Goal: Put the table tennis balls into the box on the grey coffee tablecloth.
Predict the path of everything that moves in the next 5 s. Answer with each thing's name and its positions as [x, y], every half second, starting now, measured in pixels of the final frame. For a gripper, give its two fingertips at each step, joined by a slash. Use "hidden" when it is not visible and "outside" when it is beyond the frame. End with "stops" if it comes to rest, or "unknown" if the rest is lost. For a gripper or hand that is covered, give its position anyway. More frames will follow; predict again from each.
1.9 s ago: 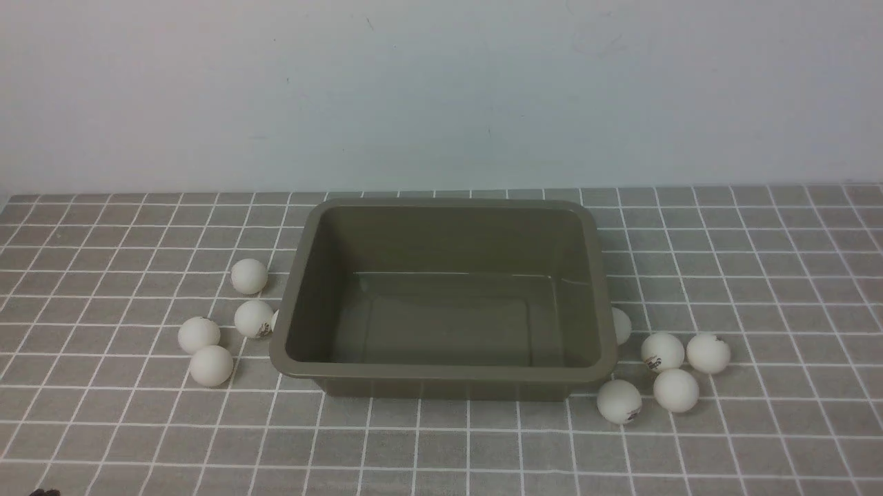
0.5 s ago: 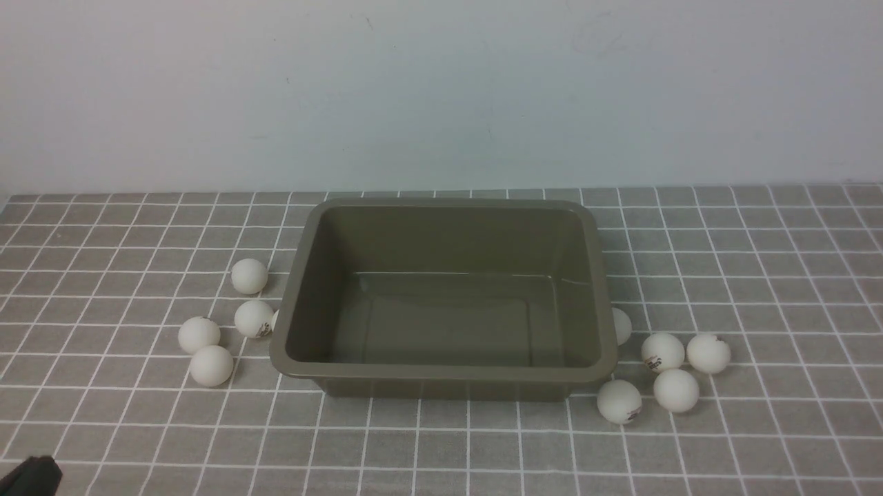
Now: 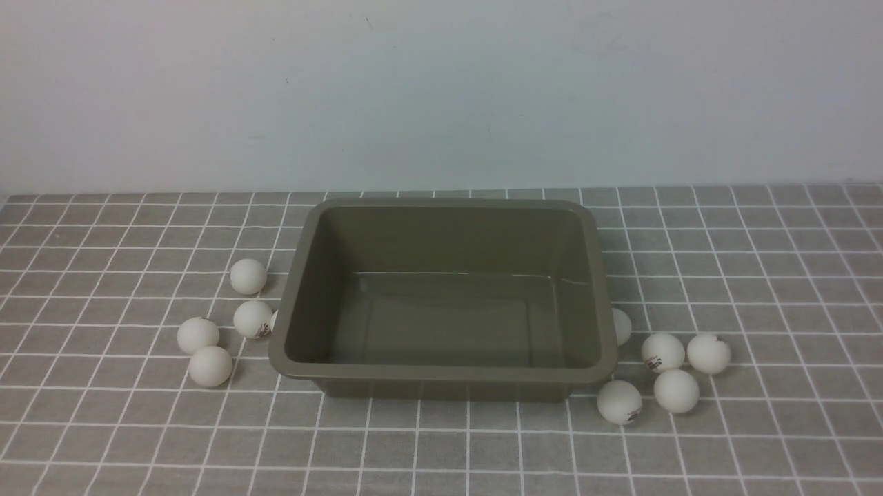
white table tennis ball: [211, 365] [211, 365] [211, 365] [211, 365] [211, 325] [220, 295] [266, 308] [311, 321] [352, 328] [355, 316] [357, 323]
white table tennis ball: [709, 353] [709, 353] [709, 353] [709, 353] [709, 353] [709, 353] hidden hidden hidden [487, 332] [442, 303]
white table tennis ball: [199, 336] [199, 336] hidden hidden hidden [199, 336] [199, 336] [199, 336] [199, 336] [199, 336] [173, 302]
white table tennis ball: [254, 318] [254, 318] [254, 318] [254, 318] [254, 318] [254, 318] [254, 318] [254, 318] [254, 318] [254, 318] [273, 307]
robot's left gripper: outside [156, 415]/[156, 415] [176, 357]/[183, 357] [180, 364]/[238, 364] [186, 388]/[222, 388] [237, 288]/[275, 287] [305, 311]/[365, 318] [261, 250]/[266, 251] [132, 261]/[135, 261] [158, 313]/[213, 314] [179, 343]/[212, 345]
robot's right gripper: outside outside outside outside outside [775, 336]/[802, 338] [704, 346]/[754, 351] [703, 351]/[737, 354] [585, 240]/[620, 237] [524, 254]/[580, 238] [695, 205]/[745, 192]

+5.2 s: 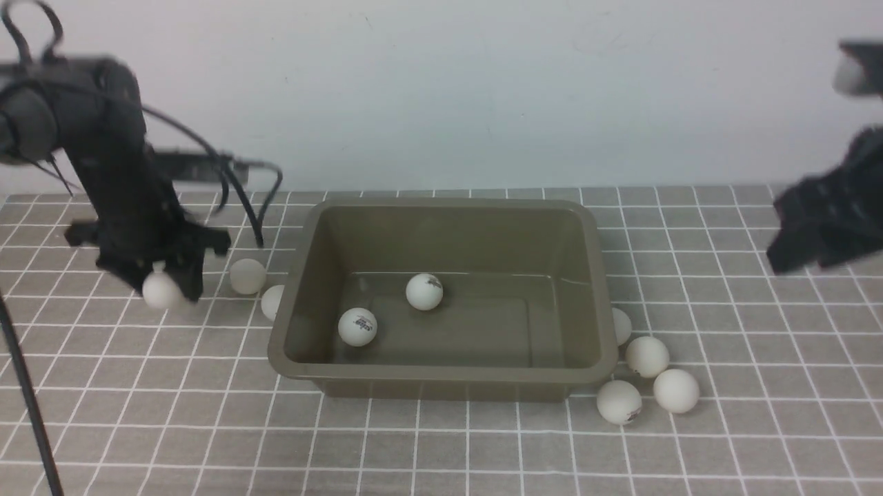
white table tennis ball: [357, 327] [352, 336] [346, 345] [342, 354] [341, 364] [339, 369] stops
white table tennis ball: [424, 291] [452, 294] [481, 298] [505, 290] [526, 276] [539, 268] stops
white table tennis ball: [163, 288] [277, 301] [392, 313] [455, 316] [484, 311] [500, 310] [495, 313] [490, 316] stops
white table tennis ball: [248, 276] [248, 276] [248, 276] [248, 276] [248, 276] [254, 254] [269, 199] [284, 144] [379, 188] [441, 281] [469, 279]
white table tennis ball: [676, 390] [682, 391] [689, 392] [650, 374] [581, 342] [513, 320] [448, 313] [382, 306] [352, 316] [347, 336] [356, 333]
white table tennis ball: [648, 357] [648, 357] [648, 357] [648, 357] [648, 357] [648, 357] [648, 357] [648, 357] [650, 357] [663, 332] [682, 238]
robot's left gripper: [159, 291]/[194, 294] [329, 235]/[362, 243] [356, 259]/[402, 272] [312, 127]/[312, 127] [152, 204]/[152, 204] [199, 246]/[225, 245] [219, 278]/[266, 278] [205, 183]/[240, 184] [374, 197]/[410, 205] [332, 170]/[354, 176] [201, 200]/[201, 200]
robot's right gripper: [778, 266]/[816, 263] [667, 376]/[712, 368] [661, 400]/[702, 394] [685, 366]/[722, 359] [557, 271]/[590, 261] [514, 256]/[563, 240] [559, 209]/[620, 181] [765, 225]/[788, 222] [645, 343]/[693, 340] [644, 362]/[678, 358] [629, 214]/[667, 212]

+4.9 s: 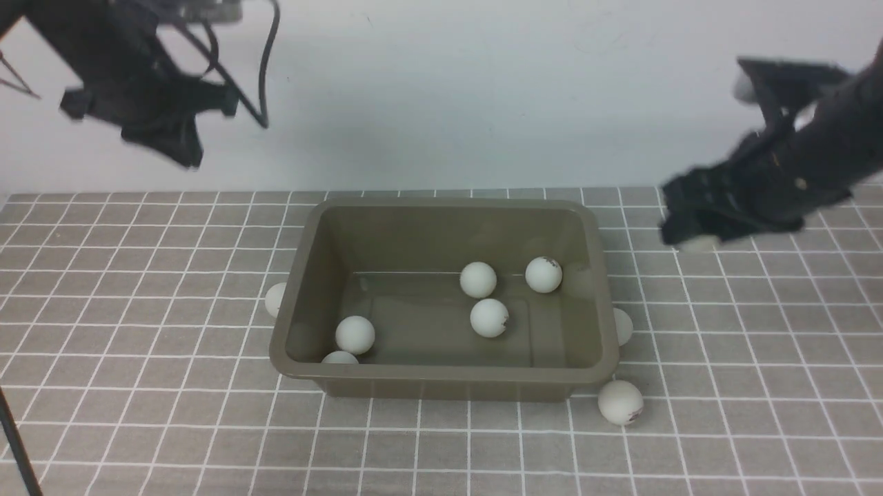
olive plastic box: [444, 298] [456, 299] [467, 300] [466, 297] [470, 300] [470, 300] [470, 300] [470, 300] [461, 300] [439, 300] [416, 300]
white table tennis ball: [339, 369] [366, 370] [393, 370] [423, 364] [392, 371] [382, 371] [386, 371] [391, 371] [388, 370] [379, 367] [370, 364]
white table tennis ball: [542, 274] [522, 278] [502, 282] [502, 278] [497, 281] [490, 282] [490, 282] [490, 282] [482, 282] [464, 282] [446, 282]
white table tennis ball: [488, 317] [492, 341] [495, 364] [467, 364] [443, 365] [422, 364] [425, 364] stops
white table tennis ball: [283, 300] [285, 299] [287, 298] [301, 353] [295, 428] [291, 485] hidden hidden [352, 296] [401, 309] [450, 323]
white table tennis ball: hidden hidden hidden hidden [384, 187] [400, 204] hidden hidden hidden hidden hidden
white table tennis ball: [477, 280] [433, 276] [390, 272] [378, 271] [378, 271] [378, 271] [378, 271] [378, 271] [372, 270] [355, 268] [339, 266]
white table tennis ball: [355, 335] [363, 327] [372, 320] [379, 322] [377, 325] [379, 327] [377, 327] [377, 327] [369, 326] [350, 323] [330, 321]
white table tennis ball: [694, 234] [634, 254] [575, 273] [559, 271] [535, 278] [526, 277] [526, 282] [526, 282] [518, 282] [500, 282] [481, 281]
robot's left gripper: [197, 158]/[197, 158] [238, 271]/[269, 269] [259, 306]/[306, 309] [279, 317]/[282, 317] [248, 232]/[248, 232] [215, 427]/[216, 427] [255, 472]/[308, 491] [269, 443]/[306, 456] [357, 283]/[393, 290] [311, 290]/[360, 303] [266, 270]/[285, 275]
robot's right gripper: [672, 237]/[712, 237] [527, 244]/[576, 234] [574, 249]/[629, 227] [594, 229]/[645, 206] [615, 220]/[662, 199] [669, 183]/[672, 182] [651, 180]/[652, 180] [700, 192]/[700, 192] [698, 392]/[708, 392] [617, 396]/[664, 384] [586, 417]/[633, 403]

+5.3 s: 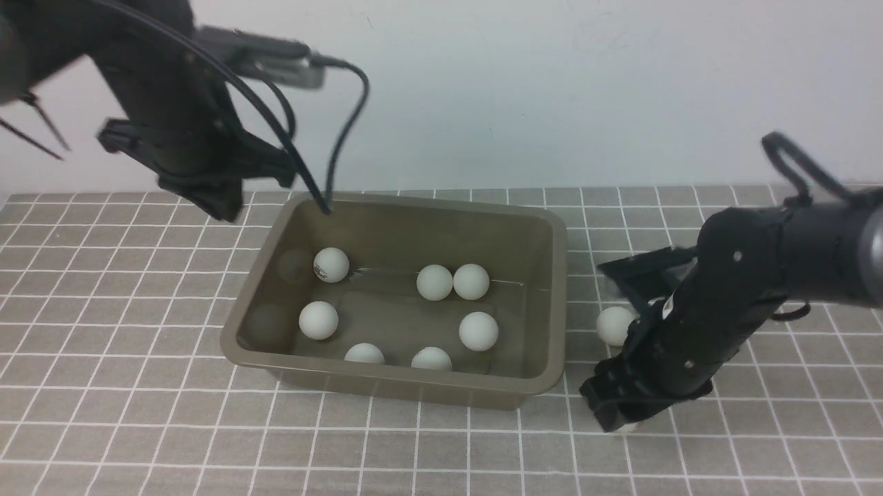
olive plastic box: [403, 300] [403, 300] [403, 300] [403, 300] [403, 300] [403, 300] [412, 302] [458, 308] [491, 314] [517, 320] [542, 327]
white table tennis ball: [364, 362] [359, 361] [355, 360] [349, 359] [344, 358] [343, 358] [350, 359] [374, 362] [405, 366] [441, 371] [477, 375]
white table tennis ball: [435, 282] [435, 282] [435, 282] [435, 282] [435, 282] [435, 282] [438, 283] [457, 286] [483, 290] [513, 297] [544, 303]
white table tennis ball: [432, 365] [426, 369] [421, 372] [405, 368] [390, 364] [384, 362] [390, 362] [415, 365] [447, 371] [484, 379] [520, 387]
white table tennis ball: [479, 331] [473, 354] [466, 378] [450, 372] [433, 367] [431, 366] [441, 369] [460, 372] [492, 380] [533, 392] [574, 404]
white table tennis ball: [330, 265] [330, 265] [330, 265] [330, 265] [330, 265] [330, 265] [340, 265] [390, 269] [432, 275] [469, 284] [506, 292]
white table tennis ball: [319, 320] [319, 321] [320, 322] [319, 323] [319, 324] [319, 325] [329, 326] [378, 324] [405, 326] [417, 330] [429, 333]
white table tennis ball: [470, 281] [470, 283] [470, 285] [470, 285] [470, 285] [470, 285] [475, 286] [497, 291] [525, 298] [556, 305] [588, 313]
white table tennis ball: [620, 412] [561, 357] [502, 302] [506, 302] [510, 303] [506, 315] [494, 331] [476, 332] [475, 335] [486, 340] [497, 344]
white table tennis ball: [615, 325] [615, 325] [615, 325] [627, 315] [639, 306] [590, 273] [525, 245] [564, 294] [592, 330] [613, 357] [633, 384]
robot's left gripper: [227, 210]/[228, 210] [180, 220]/[180, 220] [238, 247]/[238, 247] [249, 253]/[249, 253] [251, 258]/[251, 258] [332, 272]/[332, 272] [217, 240]/[217, 240] [308, 282]/[308, 282] [296, 185]/[296, 185] [388, 247]/[389, 247] [367, 189]/[369, 189]
robot's right gripper: [605, 417]/[639, 405] [496, 247]/[530, 238] [586, 229]/[633, 212] [620, 282]/[663, 278] [605, 343]/[643, 337] [640, 228]/[676, 223] [478, 278]/[509, 269] [518, 302]/[567, 281] [659, 157]/[695, 148] [677, 144]/[707, 137] [678, 144]/[707, 137]

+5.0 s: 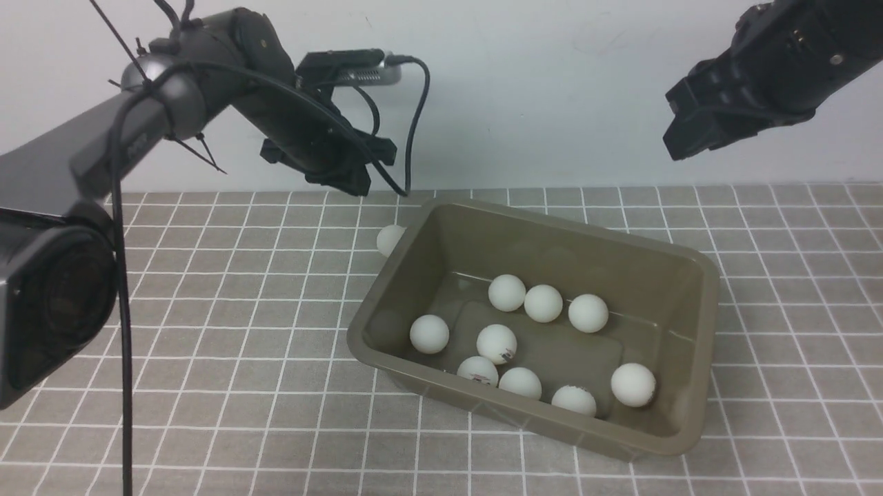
olive plastic box: [542, 327] [542, 327] [542, 327] [542, 327] [542, 327] [519, 317] [498, 308] stops
white table tennis ball: [477, 375] [488, 378] [489, 378] [481, 376] [473, 374] [467, 372] [457, 370] [442, 367] [429, 366] stops
white table tennis ball: [544, 303] [563, 308] [574, 311] [574, 311] [574, 311] [563, 302] [549, 290] [541, 285] stops
white table tennis ball: [520, 387] [530, 390] [534, 391] [534, 391] [534, 391] [526, 383] [513, 375] [502, 371] stops
white table tennis ball: [574, 404] [577, 405] [577, 405] [577, 405] [577, 405] [568, 396] [554, 384] [544, 376] stops
white table tennis ball: [393, 242] [390, 241] [406, 235] [451, 224] [482, 249] [478, 300] [477, 333] [481, 342] stops
white table tennis ball: [506, 292] [525, 298] [535, 302] [535, 302] [535, 302] [524, 295] [512, 290] stops
white table tennis ball: [429, 333] [439, 326] [442, 322] [441, 326] [440, 328] [421, 323] [404, 320] [398, 323] stops
white table tennis ball: [588, 313] [606, 316] [615, 316] [614, 314] [614, 313] [602, 303] [590, 292] [585, 285] stops
white table tennis ball: [497, 344] [522, 352] [544, 357] [560, 357] [571, 357] [562, 351] [540, 337] [513, 322] [505, 318] stops
white table tennis ball: [633, 384] [628, 378] [628, 369] [629, 366] [627, 372] [611, 364] [595, 340] [588, 320] [585, 327] stops
robot's left gripper: [367, 189]/[369, 189] [366, 232]/[407, 234] [370, 244]/[397, 246] [395, 87]/[428, 93] [479, 259]/[508, 271] [454, 170]/[479, 179] [308, 71]/[308, 71] [151, 91]/[151, 91] [148, 200]/[148, 200] [10, 222]/[10, 222] outside
robot's right gripper: [678, 144]/[707, 137] [678, 144]/[707, 137] [678, 144]/[708, 137] [774, 177]/[808, 168] [850, 323]/[850, 323] [731, 321]/[731, 321] [666, 268]/[666, 268] [850, 154]/[850, 154] outside outside outside

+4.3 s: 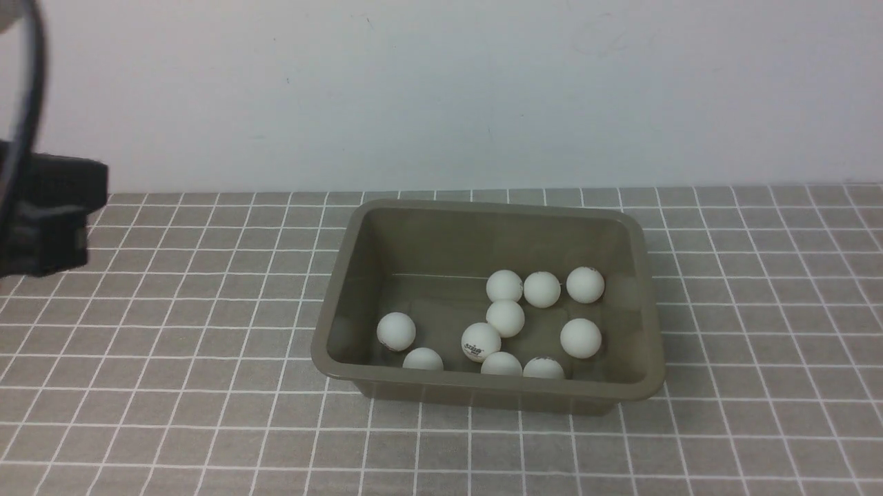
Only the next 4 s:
robot's left gripper: [100, 182]/[100, 182] outside outside [24, 477]/[24, 477] outside stops

